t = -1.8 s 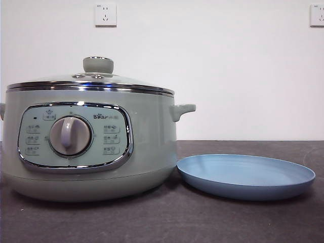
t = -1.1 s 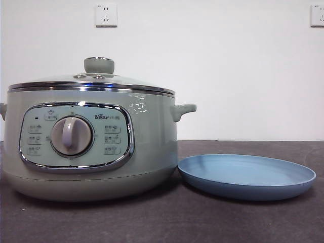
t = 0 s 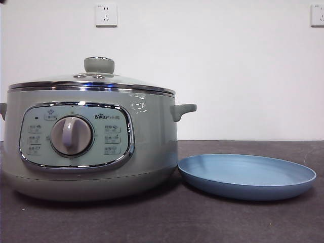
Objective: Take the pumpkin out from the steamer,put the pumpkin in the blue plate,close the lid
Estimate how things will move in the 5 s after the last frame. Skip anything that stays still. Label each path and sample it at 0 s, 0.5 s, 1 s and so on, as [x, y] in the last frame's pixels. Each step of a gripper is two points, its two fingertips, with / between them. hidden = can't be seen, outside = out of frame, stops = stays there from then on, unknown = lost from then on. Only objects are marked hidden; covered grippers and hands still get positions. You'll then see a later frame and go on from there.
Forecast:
glass lid with knob: [92, 79] [92, 79] [92, 79] [92, 79] [72, 46] [60, 24] hidden hidden hidden hidden hidden
small orange pumpkin: hidden hidden hidden hidden hidden hidden hidden hidden hidden [222, 0] [242, 42]
left gripper: [4, 3]/[33, 0] [73, 36]/[105, 11] [85, 72]/[120, 62] [90, 74]/[116, 70] [70, 37]/[95, 33] [57, 12]/[81, 8] outside outside outside outside outside
right gripper: outside outside outside outside outside [225, 0]/[260, 25] [135, 14]/[175, 39] [82, 81]/[122, 94] [75, 121]/[110, 120] outside [224, 72]/[276, 65]

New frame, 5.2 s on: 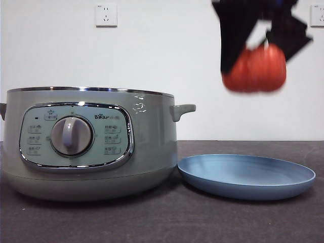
glass lid with knob: hidden hidden hidden [67, 18] [77, 49] [89, 75] [94, 80] stops
small orange pumpkin: [254, 68] [252, 139] [250, 158] [250, 162] stops
left gripper: outside outside outside outside [81, 59]/[108, 58] [87, 64]/[113, 65] [91, 74]/[117, 72] [84, 49]/[115, 39] [46, 12]/[73, 7] [0, 51]/[21, 40] outside
right gripper: [224, 72]/[276, 65] [224, 144]/[269, 136] [224, 140]/[268, 136] [226, 80]/[272, 88] [239, 23]/[286, 40] [248, 2]/[295, 20] [248, 2]/[295, 20] [248, 3]/[296, 21] [298, 10]/[323, 27] [304, 44]/[323, 59] [304, 46]/[323, 61]

